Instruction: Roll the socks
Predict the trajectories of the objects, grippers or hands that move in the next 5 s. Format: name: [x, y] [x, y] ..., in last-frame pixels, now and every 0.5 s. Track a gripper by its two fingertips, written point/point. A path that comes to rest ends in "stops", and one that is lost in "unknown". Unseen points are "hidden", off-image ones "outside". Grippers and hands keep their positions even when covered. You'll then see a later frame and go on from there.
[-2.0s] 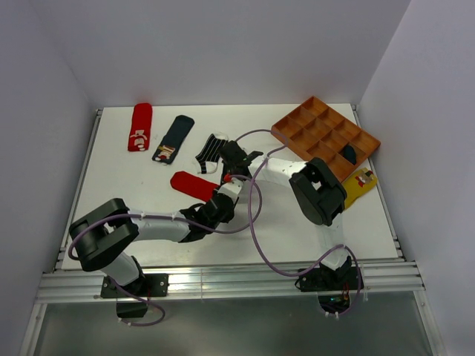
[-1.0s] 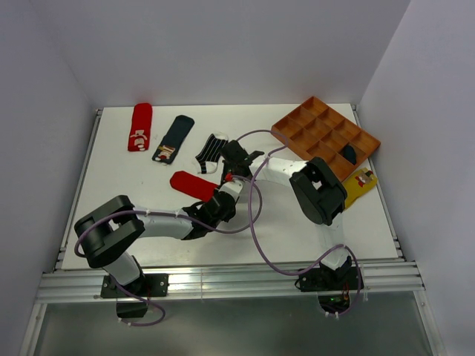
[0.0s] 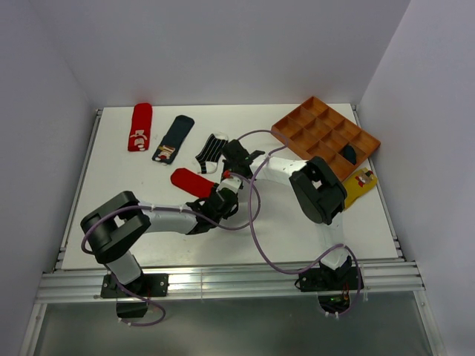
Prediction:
red sock: [202, 187] [202, 186] [206, 186] [211, 186] [212, 188] [212, 189] [212, 191] [211, 192] [210, 193] [206, 192] [206, 192]
robot's left gripper: [217, 199]/[226, 203] [217, 200]/[222, 202] [220, 201]/[220, 201] [232, 200]/[232, 200] [228, 203]/[228, 203] [228, 203]/[228, 203] [229, 203]/[229, 203] [230, 202]/[230, 202] [219, 202]/[226, 198] [222, 200]/[232, 201] [224, 196]/[234, 198]
robot's right gripper: [222, 191]/[222, 191] [222, 189]/[222, 189] [226, 187]/[226, 187] [238, 181]/[241, 182] [239, 186]/[244, 188] [233, 194]/[239, 197] [232, 190]/[236, 192] stops

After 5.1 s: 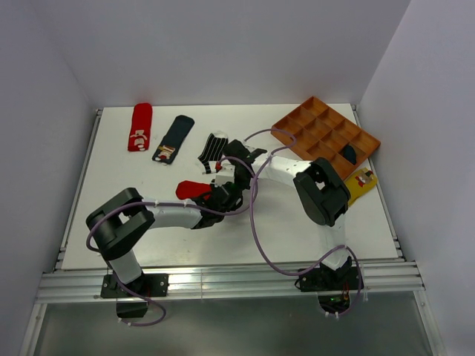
red sock: [206, 192] [203, 192] [204, 191] [205, 191] [208, 189] [211, 182] [212, 182] [212, 183] stops
robot's left gripper: [224, 196]/[233, 197] [223, 200]/[231, 201] [223, 198]/[231, 200] [227, 196]/[228, 196] [227, 198]/[227, 198] [222, 197]/[222, 197] [225, 197]/[225, 197] [227, 198]/[227, 198] [223, 198]/[227, 195] [221, 195]/[230, 196] [226, 194]/[235, 198]
robot's right gripper: [233, 190]/[233, 190] [230, 189]/[230, 189] [229, 188]/[229, 188] [230, 185]/[230, 185] [235, 187]/[241, 189] [235, 181]/[241, 183] [231, 184]/[237, 187] stops

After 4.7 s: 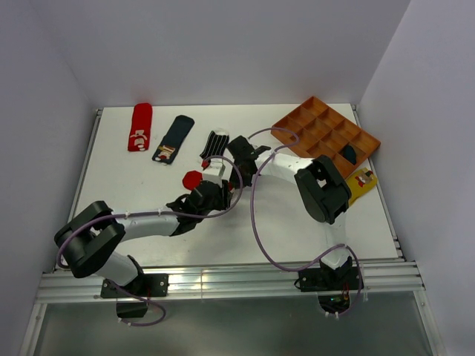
robot's right gripper: [234, 187]/[234, 187] [233, 187]/[233, 187] [233, 187]/[233, 187] [236, 185]/[236, 185] [234, 178]/[242, 181] [238, 179]/[245, 182] [235, 182]/[243, 186] [235, 185]/[239, 187] [236, 186]/[236, 186] stops

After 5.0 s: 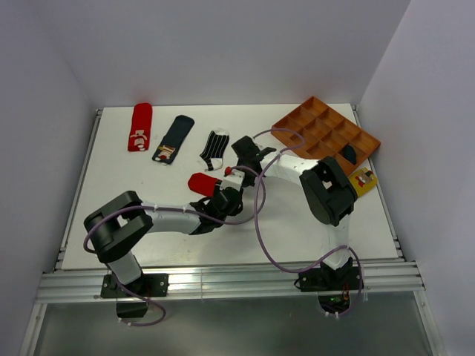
robot's left gripper: [224, 195]/[235, 199] [227, 193]/[238, 197] [227, 195]/[231, 196] [224, 194]/[224, 194] [221, 191]/[221, 191] [223, 194]/[223, 194] [223, 195]/[223, 195] [224, 195]/[224, 195] [217, 196]/[224, 192] [218, 192]/[229, 193] [219, 192]/[229, 194]
robot's right gripper: [235, 186]/[235, 186] [235, 186]/[235, 186] [234, 186]/[234, 186] [232, 183]/[238, 186] [231, 177]/[238, 180] [226, 182]/[234, 185] [225, 184]/[233, 188] stops

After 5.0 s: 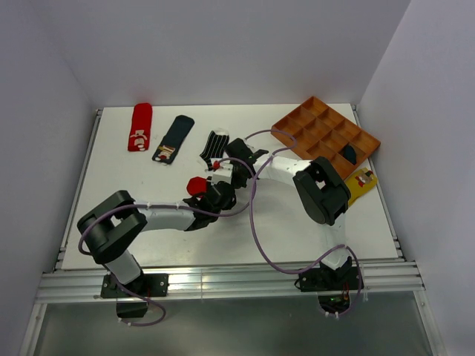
red sock: [209, 188] [209, 189] [209, 189] [209, 188] [210, 186] [211, 184] [214, 184] [218, 185] [218, 185] [216, 185] hidden
robot's left gripper: [219, 192]/[229, 194] [220, 193]/[230, 195] [220, 190]/[230, 192] [221, 192]/[231, 194] [224, 190]/[228, 191] [225, 190]/[225, 190] [221, 189]/[221, 189] [224, 190]/[224, 190] [226, 190]/[226, 190] [221, 190]/[226, 188] [221, 188]/[233, 190]
robot's right gripper: [227, 187]/[227, 187] [226, 187]/[227, 187] [226, 187]/[227, 187] [226, 187]/[227, 187] [227, 185]/[228, 186] [225, 182]/[233, 185] [228, 176]/[238, 180] [225, 180]/[234, 184] [227, 183]/[234, 187] stops

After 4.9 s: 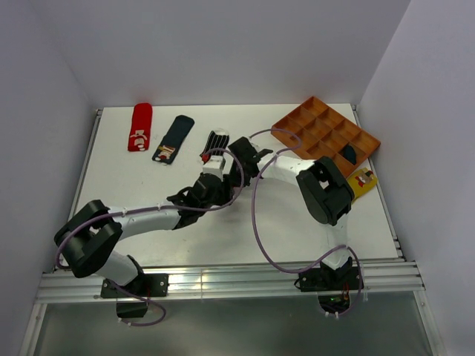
robot's left gripper: [221, 189]/[233, 190] [224, 193]/[235, 197] [224, 189]/[235, 192] [224, 191]/[233, 193] [227, 191]/[227, 191] [225, 188]/[225, 188] [224, 191]/[224, 191] [222, 191]/[222, 191] [222, 192]/[222, 191] [212, 191]/[221, 187] [219, 189]/[231, 191]

